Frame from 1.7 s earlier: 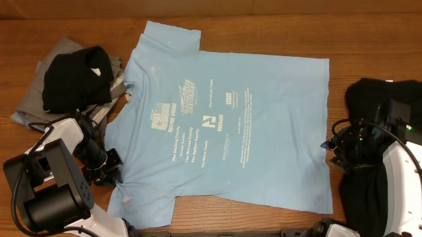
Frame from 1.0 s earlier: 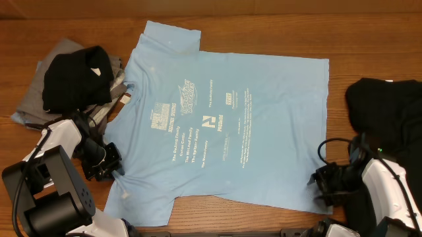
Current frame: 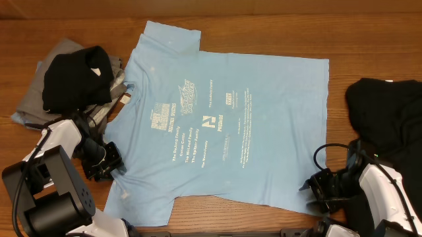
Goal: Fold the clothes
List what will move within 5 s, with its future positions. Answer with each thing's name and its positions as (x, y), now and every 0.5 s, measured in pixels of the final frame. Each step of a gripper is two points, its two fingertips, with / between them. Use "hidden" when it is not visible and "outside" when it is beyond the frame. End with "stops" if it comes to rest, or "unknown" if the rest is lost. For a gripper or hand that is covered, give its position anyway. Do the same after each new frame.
light blue printed T-shirt: (214, 126) (213, 126) (212, 122) (211, 119) (211, 118) (211, 118) (211, 118) (214, 112) (217, 105) stops
robot's left gripper: (115, 178)/(125, 171) (114, 178)/(127, 169) (115, 173)/(128, 164) (129, 157)/(143, 149) (159, 185)/(182, 183) (158, 212)/(173, 209) (163, 213)/(163, 212) (153, 163)/(153, 163) (150, 121)/(170, 125) (156, 149)/(173, 154) (160, 161)/(171, 164)
robot's right gripper: (301, 191)/(308, 204) (297, 205)/(300, 211) (308, 182)/(308, 182) (313, 166)/(313, 166) (313, 164)/(313, 164) (313, 163)/(313, 163) (312, 162)/(312, 162) (309, 153)/(309, 153) (310, 144)/(310, 144) stops

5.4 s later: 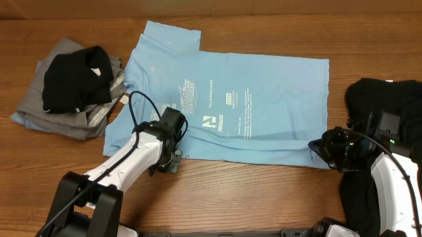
robot's left gripper: (162, 165)/(162, 165) (148, 132)/(148, 132) (124, 112)/(124, 112) (113, 103)/(113, 103) (113, 89)/(113, 89) (106, 84)/(106, 84) (106, 86)/(106, 86) (106, 86)/(106, 86) (106, 84)/(106, 84) (104, 86)/(104, 86) (103, 88)/(117, 86)
robot's right gripper: (310, 145)/(310, 145) (311, 145)/(311, 145) (317, 138)/(317, 139) (311, 141)/(312, 142) (308, 132)/(309, 133) (309, 128)/(311, 129) (308, 143)/(313, 149) (310, 142)/(310, 142) (318, 126)/(318, 126) (327, 128)/(327, 128) (322, 121)/(328, 128)

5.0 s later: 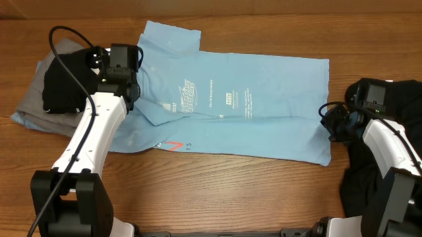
robot's left gripper: (103, 88)/(117, 86) (109, 86)/(130, 84) (153, 119)/(173, 119) (162, 120)/(164, 120) (156, 112)/(159, 112) (151, 112)/(163, 113) (158, 108)/(158, 108) (152, 82)/(171, 82) (121, 129)/(138, 129) (102, 151)/(121, 143) (112, 153)/(125, 147)
robot's right gripper: (322, 121)/(328, 128) (330, 120)/(338, 129) (312, 136)/(320, 144) (312, 135)/(320, 144) (312, 135)/(320, 143) (312, 137)/(320, 145) (312, 140)/(320, 148) (312, 139)/(320, 148) (325, 147)/(336, 161) (317, 162)/(319, 164) (319, 163)/(319, 164)

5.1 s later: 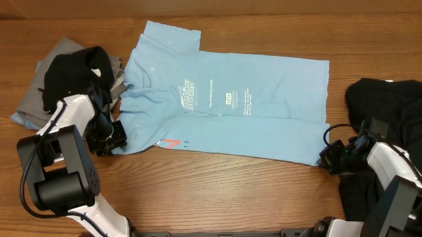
light blue printed T-shirt: (217, 102) (216, 115) (211, 126) (208, 134) stops
robot's left gripper: (114, 155)/(124, 151) (105, 165)/(106, 165) (95, 178)/(96, 178) (69, 150)/(91, 139) (130, 50)/(157, 52) (145, 48)/(170, 51) (151, 55)/(164, 56) (156, 54)/(156, 54) (152, 50)/(152, 50) (154, 57)/(154, 57) (142, 55)/(142, 55)
robot's right gripper: (319, 164)/(320, 164) (331, 175)/(331, 175) (342, 186)/(342, 187) (354, 146)/(366, 162) (335, 104)/(347, 118) (333, 105)/(345, 119) (335, 110)/(347, 124) (352, 79)/(362, 88) (323, 88)/(334, 96) (319, 96)/(320, 96) (328, 99)/(328, 99)

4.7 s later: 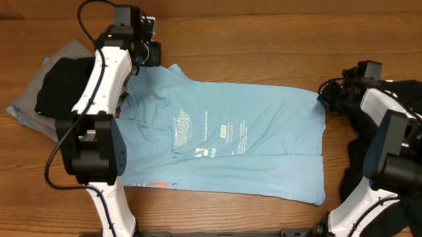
light blue printed T-shirt: (208, 136) (208, 140) (208, 148) (208, 155) (207, 159) (206, 160) (206, 160) (206, 160) (206, 160) (209, 158) (220, 150)
robot's left gripper: (151, 54)/(151, 54) (140, 74)/(140, 74) (115, 103)/(115, 103) (111, 118)/(111, 118) (113, 140)/(115, 139) (101, 141)/(116, 139) (114, 130)/(126, 128) (95, 123)/(129, 118) (98, 118)/(131, 113) (98, 114)/(132, 109) (98, 114)/(132, 109)
robot's right gripper: (320, 100)/(320, 100) (329, 106)/(329, 106) (337, 131)/(337, 132) (339, 148)/(340, 148) (338, 156)/(340, 157) (336, 151)/(344, 158) (324, 127)/(332, 134) (321, 132)/(338, 146) (314, 156)/(331, 170) (309, 162)/(313, 165) (331, 136)/(331, 137)

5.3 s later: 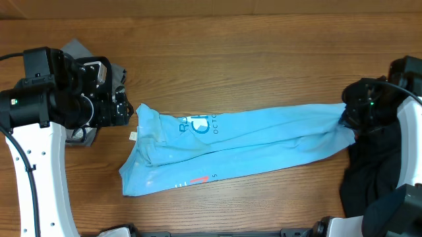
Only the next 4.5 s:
light blue printed T-shirt: (226, 145) (210, 148) (196, 150) stops
robot's left gripper: (98, 114)/(132, 109) (99, 114)/(132, 110) (99, 114)/(132, 109) (98, 114)/(132, 109) (98, 113)/(132, 109) (98, 113)/(132, 109) (101, 124)/(133, 119) (103, 132)/(135, 126) (117, 150)/(147, 142) (132, 157)/(157, 150)
robot's right gripper: (339, 123)/(340, 123) (273, 119)/(274, 119) (210, 137)/(218, 139) (236, 124)/(246, 127) (242, 138)/(246, 140) (214, 180)/(214, 180) (224, 143)/(225, 143) (196, 134)/(196, 135) (220, 119)/(233, 118) (237, 124)/(252, 123)

